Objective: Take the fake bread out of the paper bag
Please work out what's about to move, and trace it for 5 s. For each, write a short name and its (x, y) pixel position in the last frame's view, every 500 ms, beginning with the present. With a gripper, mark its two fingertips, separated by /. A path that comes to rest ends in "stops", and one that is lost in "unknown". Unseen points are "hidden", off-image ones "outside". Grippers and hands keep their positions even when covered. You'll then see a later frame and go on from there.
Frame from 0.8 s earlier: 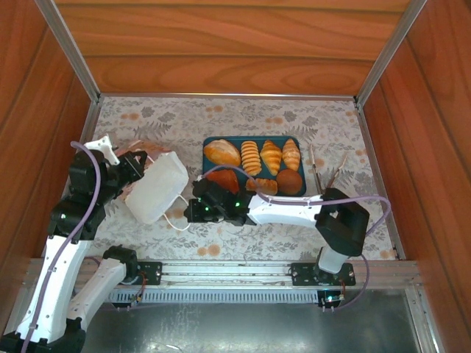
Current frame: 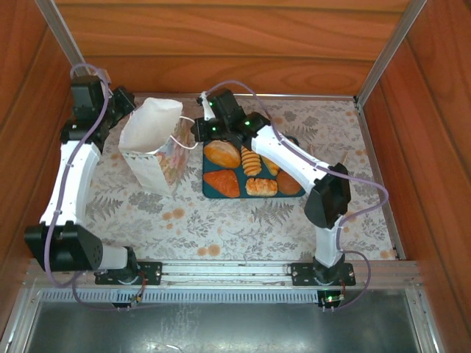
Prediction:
white patterned paper bag: (155, 146) (159, 138) (163, 130) stops
robot's left gripper: (132, 95)/(132, 95) (136, 78)/(137, 77) (125, 84)/(143, 71) (106, 116)/(129, 103) (98, 174)/(122, 158) (99, 186)/(125, 173) (105, 176)/(131, 167) (110, 163)/(136, 157) (114, 161)/(139, 156) (115, 157)/(140, 153) (116, 157)/(141, 153)
robot's right gripper: (193, 130)/(193, 130) (194, 108)/(198, 108) (205, 111)/(225, 107) (258, 119)/(289, 113) (313, 160)/(342, 162) (300, 164)/(327, 164) (292, 159)/(318, 157) (293, 155)/(318, 153) (293, 158)/(317, 156) (299, 153)/(324, 154) (299, 154)/(323, 155)

